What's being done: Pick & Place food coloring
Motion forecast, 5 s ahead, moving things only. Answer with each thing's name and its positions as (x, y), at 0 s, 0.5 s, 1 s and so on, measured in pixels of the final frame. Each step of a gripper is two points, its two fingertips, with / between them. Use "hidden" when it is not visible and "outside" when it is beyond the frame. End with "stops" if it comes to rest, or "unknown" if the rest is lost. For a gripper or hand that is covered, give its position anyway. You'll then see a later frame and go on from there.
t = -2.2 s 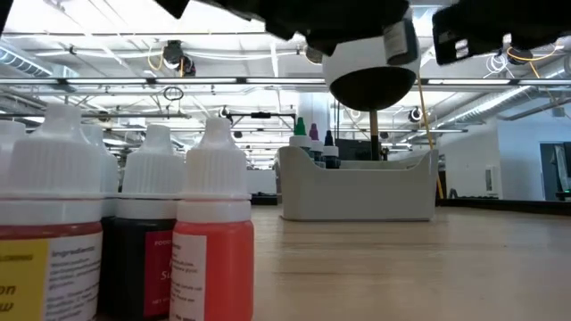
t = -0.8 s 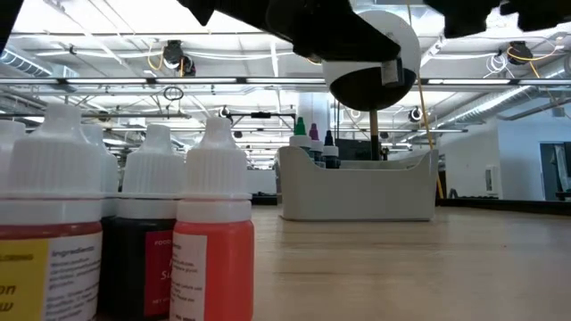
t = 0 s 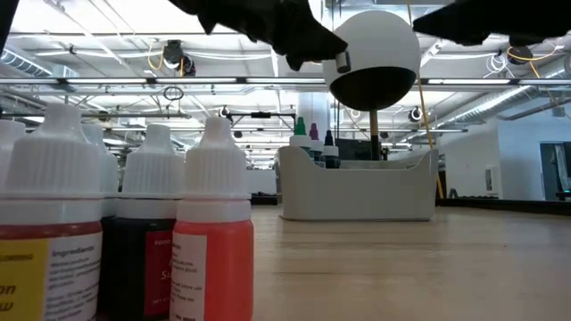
dark blue food coloring bottle: (342, 57) (363, 65) (411, 96) (423, 110) (406, 144) (399, 155) (403, 161) (402, 133) (396, 128) (392, 139) (387, 151)
robot's left gripper: (349, 56)/(349, 52) (360, 60)/(366, 55) (400, 100)/(412, 94) (417, 104)/(430, 102) (402, 134)/(414, 134) (396, 148)/(406, 148) (404, 153)/(415, 154) (401, 125)/(411, 126) (400, 114)/(411, 113) (386, 130)/(398, 130) (383, 146)/(394, 147)
robot's right gripper: (445, 16)/(418, 25) outside/(461, 5) outside outside outside outside outside outside outside outside outside

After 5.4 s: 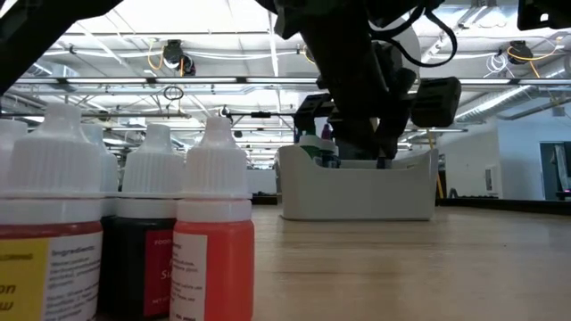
robot's left gripper: (384, 155)/(395, 155) (378, 153)/(401, 154) (388, 12)/(407, 6) outside (181, 79)/(182, 79) (175, 93)/(176, 93) (171, 102)/(171, 102) stops
robot's right gripper: outside outside outside outside outside outside (200, 137)/(201, 162) (213, 161)/(209, 178) (212, 159)/(208, 175) (201, 144)/(200, 166) (180, 179)/(185, 185)

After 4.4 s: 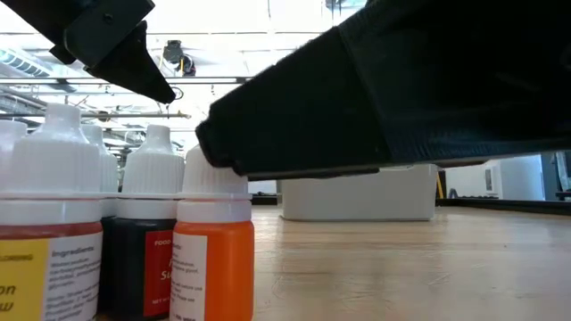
orange-red food coloring bottle: (213, 230) (220, 228) (262, 167) (326, 68) (366, 87) hidden hidden hidden hidden hidden hidden
Red Sunset food coloring bottle: (150, 228) (149, 228) (143, 230) (135, 233) stops
yellow-label food coloring bottle: (50, 235) (50, 235) (44, 236) (34, 237) stops
robot's left gripper: (174, 103)/(174, 103) (174, 103)/(175, 104) (173, 105)/(174, 105) (173, 105)/(174, 105) (174, 104)/(174, 104) (177, 100)/(178, 100) (177, 100)/(178, 100) (177, 100)/(178, 100) (175, 104)/(175, 104) (151, 130)/(151, 131) (103, 65)/(90, 51)
robot's right gripper: (203, 141)/(202, 165) (186, 200)/(190, 200) (188, 197)/(188, 198) (321, 67)/(315, 71) (363, 75)/(363, 75) (351, 148)/(352, 147) (349, 171)/(351, 170) (344, 173)/(348, 172) (352, 129)/(355, 130) (465, 33)/(463, 34) (494, 48)/(488, 51)

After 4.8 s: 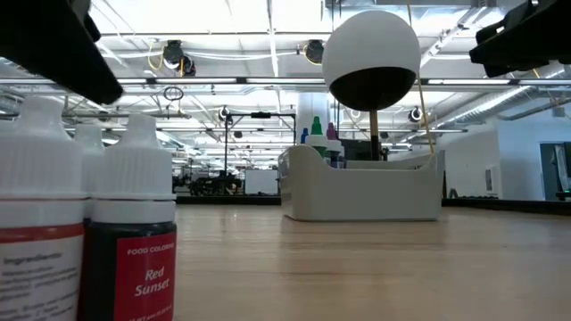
dark bottle with white cap: (2, 223) hidden hidden hidden hidden hidden hidden (375, 4) (382, 92) (392, 147) hidden
white-capped food coloring bottle: (84, 223) (91, 223) (98, 223) (104, 223) stops
robot's left gripper: (123, 105)/(122, 104) (46, 50)/outside (43, 157)/outside (73, 187)/outside (55, 191)/outside outside outside outside (383, 91)/(383, 90) (393, 142)/(392, 144) (395, 145)/(394, 146)
robot's right gripper: (481, 52)/(480, 53) (510, 30)/(494, 38) (510, 30)/(491, 39) (510, 30)/(492, 39) (510, 30)/(492, 39) (510, 30)/(492, 39) (510, 30)/(491, 39) (510, 24)/(491, 33) (508, 27)/(490, 35) (498, 23)/(481, 29) (496, 22)/(480, 28)

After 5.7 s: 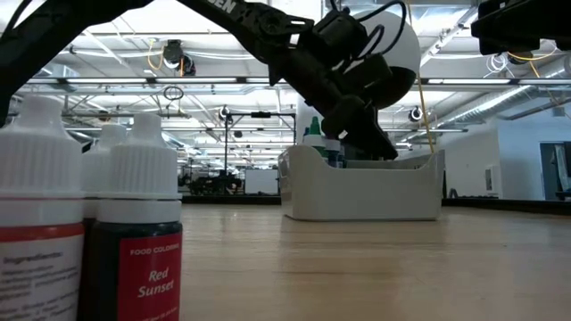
robot's left gripper: (399, 158)/(398, 161) (383, 30)/(382, 25) outside (181, 74)/(176, 70) (161, 175)/(75, 152) (155, 187)/(52, 163) (135, 200)/(58, 186) (133, 199)/(61, 185) (122, 195)/(98, 191) (229, 77)/(221, 72) (378, 51)/(377, 49)
robot's right gripper: (497, 21)/(480, 27) (497, 18)/(480, 24) (513, 6)/(493, 14) (515, 3)/(494, 13) (516, 15)/(495, 24) (516, 17)/(495, 26) (516, 16)/(495, 25) (516, 16)/(495, 25) (516, 16)/(495, 25) (515, 13)/(494, 21) outside/(492, 7)

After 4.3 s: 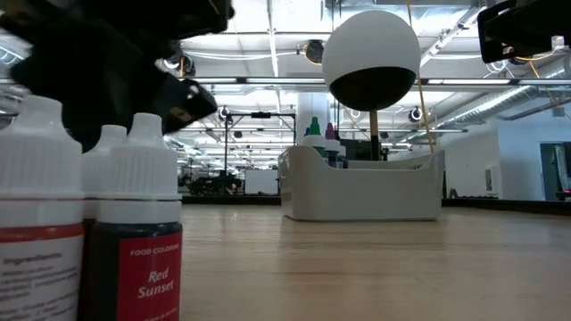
purple-label food coloring bottle: hidden (329, 12) (382, 141) hidden hidden hidden hidden hidden hidden hidden hidden
robot's left gripper: (148, 190)/(134, 188) (333, 10)/(332, 7) (390, 133)/(389, 133) (396, 168)/(395, 169) (396, 177)/(395, 178) (399, 155)/(400, 155) outside outside (194, 102)/(180, 59) (165, 128)/(144, 77) (158, 153)/(131, 106)
robot's right gripper: (516, 16)/(495, 25) (514, 5)/(493, 14) (515, 1)/(494, 10) outside outside outside outside outside outside outside outside

